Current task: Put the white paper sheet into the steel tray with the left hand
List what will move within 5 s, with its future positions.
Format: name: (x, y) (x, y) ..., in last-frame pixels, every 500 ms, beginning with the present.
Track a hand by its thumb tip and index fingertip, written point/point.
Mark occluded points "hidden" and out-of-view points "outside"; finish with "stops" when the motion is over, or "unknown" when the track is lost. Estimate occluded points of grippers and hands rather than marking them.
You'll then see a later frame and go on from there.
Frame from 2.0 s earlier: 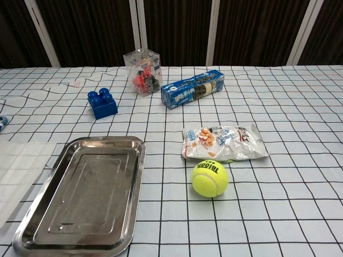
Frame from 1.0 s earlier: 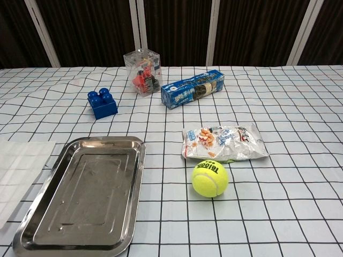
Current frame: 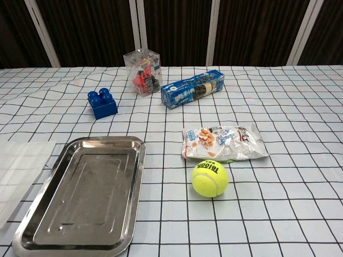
white paper sheet: (8, 176) (8, 176) (10, 173) (11, 173) (13, 171) (17, 167) (60, 135) (88, 183) (83, 189) (81, 190) (90, 190)
left robot hand: outside outside outside outside outside outside (44, 101)/(48, 102) (54, 172)/(57, 172) (44, 199)/(47, 200) (48, 195)/(51, 196) (61, 197)/(64, 198)

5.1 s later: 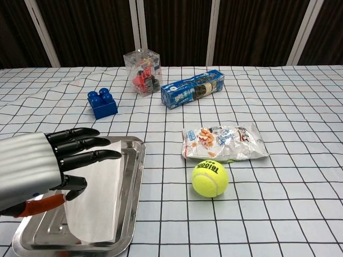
white paper sheet: (93, 190) (99, 192) (94, 189) (86, 193) stops
left robot hand: (64, 198)/(68, 199) (68, 210)/(71, 211) (58, 201)/(66, 197) (27, 205)/(96, 153) (3, 201)/(69, 142) (16, 206)/(71, 177) (27, 223)/(80, 198) (33, 227)/(85, 202) (34, 228)/(86, 202) (30, 229)/(83, 202) (28, 216)/(82, 178)

